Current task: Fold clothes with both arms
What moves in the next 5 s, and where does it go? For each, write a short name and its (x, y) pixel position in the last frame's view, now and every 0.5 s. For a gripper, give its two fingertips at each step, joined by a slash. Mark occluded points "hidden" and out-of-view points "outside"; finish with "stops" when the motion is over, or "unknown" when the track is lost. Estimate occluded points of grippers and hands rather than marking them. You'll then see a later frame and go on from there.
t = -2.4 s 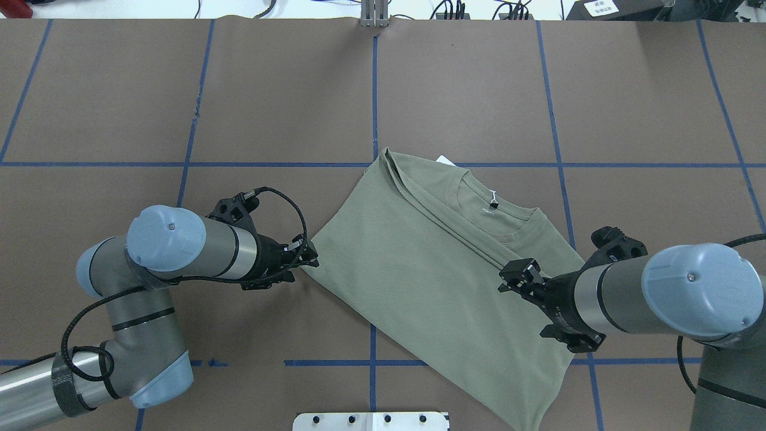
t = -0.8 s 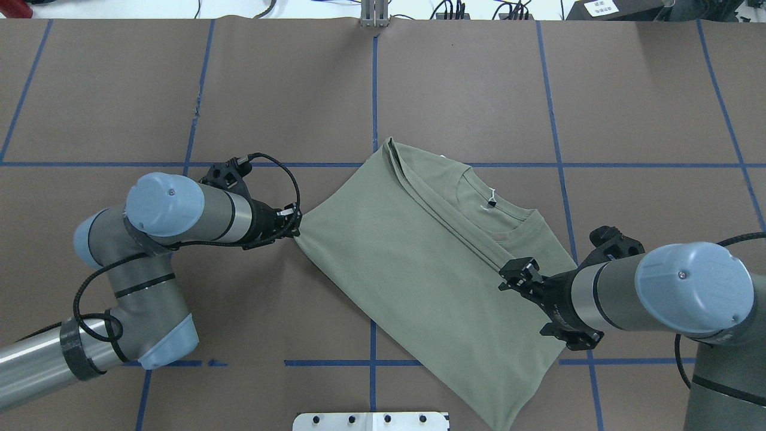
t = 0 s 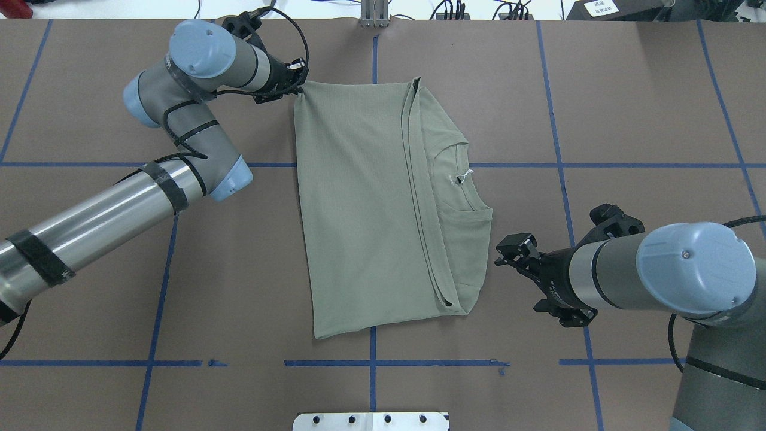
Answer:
robot's left gripper: (299, 90)/(300, 90) (307, 72)/(308, 71) (297, 79)/(315, 67) (270, 113)/(289, 99) (242, 135)/(262, 121) (235, 140)/(255, 126) stops
robot's right gripper: (500, 262)/(535, 303) (499, 255)/(534, 296) (467, 241)/(502, 278) (434, 247)/(480, 264) (416, 267)/(462, 256) (413, 281)/(456, 263) (417, 290)/(458, 270) (447, 287)/(486, 265) (490, 287)/(529, 262) (444, 260)/(484, 237) (421, 242)/(460, 222)

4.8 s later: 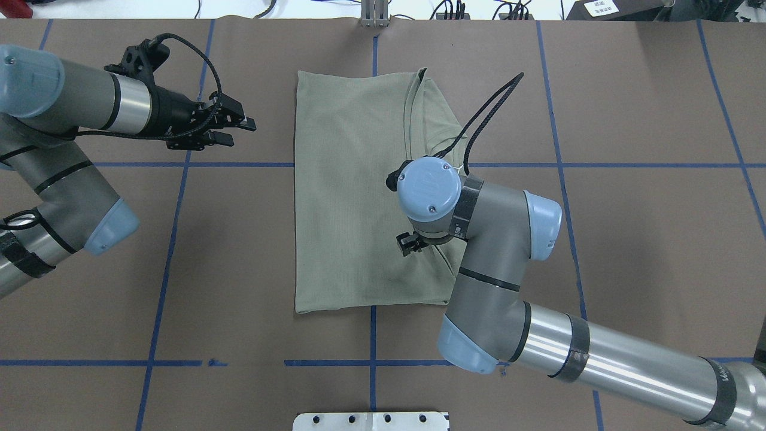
robot's left gripper: (234, 141)/(255, 127) (234, 140)/(255, 126) (235, 141)/(256, 127) (236, 141)/(257, 127) (233, 145)/(254, 130) (232, 145)/(253, 131) (232, 145)/(253, 131) (232, 145)/(253, 130) (232, 144)/(253, 130) (237, 146)/(258, 129) (275, 225)/(296, 202)
robot's right gripper: (421, 247)/(460, 226) (436, 230)/(475, 211) (485, 219)/(523, 197) (456, 209)/(499, 197) (423, 232)/(469, 243) (426, 254)/(462, 279) (436, 263)/(465, 290) (441, 272)/(463, 293) (450, 281)/(454, 285) (448, 281)/(450, 282) (450, 288)/(451, 289)

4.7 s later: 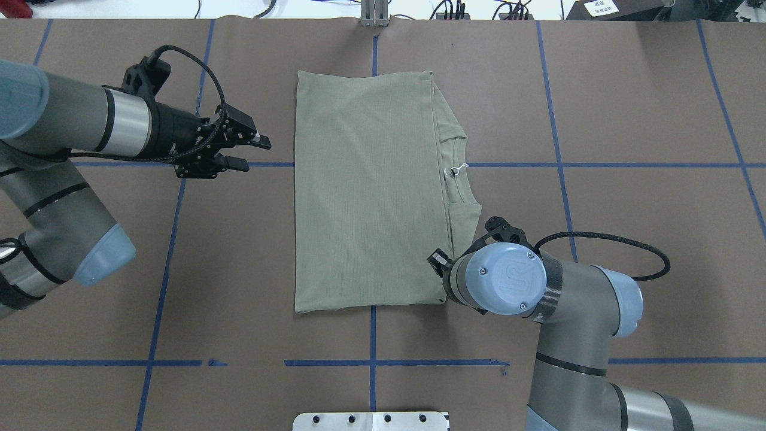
olive green t-shirt: (379, 192) (381, 198) (382, 201) (383, 201) (383, 201) (383, 201) (383, 201) (387, 223) (390, 236) (391, 213) (391, 195)
robot's left gripper: (251, 168)/(271, 148) (284, 254)/(306, 232) (289, 299)/(318, 272) (287, 329)/(316, 304) (290, 328)/(315, 307) (294, 323)/(316, 305) (308, 311)/(309, 311) (309, 315)/(310, 315) (303, 333)/(304, 332) (313, 225)/(314, 224) (306, 157)/(307, 156)
robot's right gripper: (449, 282)/(450, 283) (450, 291)/(452, 293) (456, 296)/(457, 297) (456, 296)/(458, 298) (456, 297)/(457, 298) (456, 297)/(457, 298) (455, 297)/(457, 298) (451, 315)/(452, 317) (459, 328)/(461, 329) (469, 234)/(471, 235) (451, 166)/(452, 168)

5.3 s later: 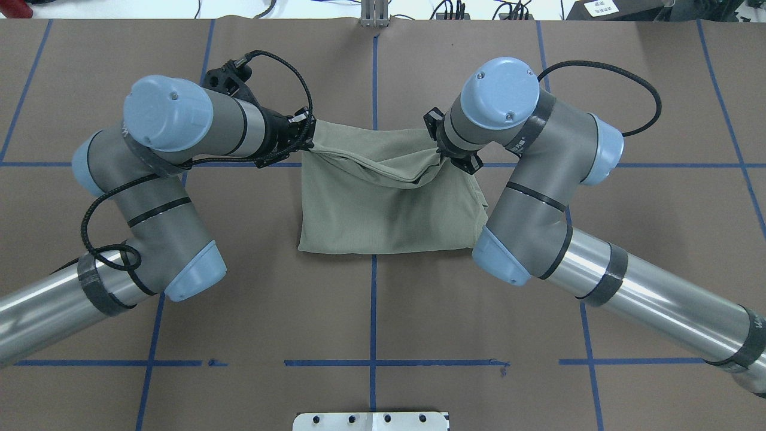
robot's left gripper: (309, 144)/(310, 143) (303, 108)/(309, 104) (264, 101)/(286, 90) (166, 92)/(190, 91) (2, 70)/(31, 81) outside outside outside outside outside outside
robot's right gripper: (442, 151)/(443, 153) (445, 126)/(447, 128) (492, 75)/(523, 90) (615, 74)/(656, 83) (746, 85)/outside outside outside outside outside outside outside

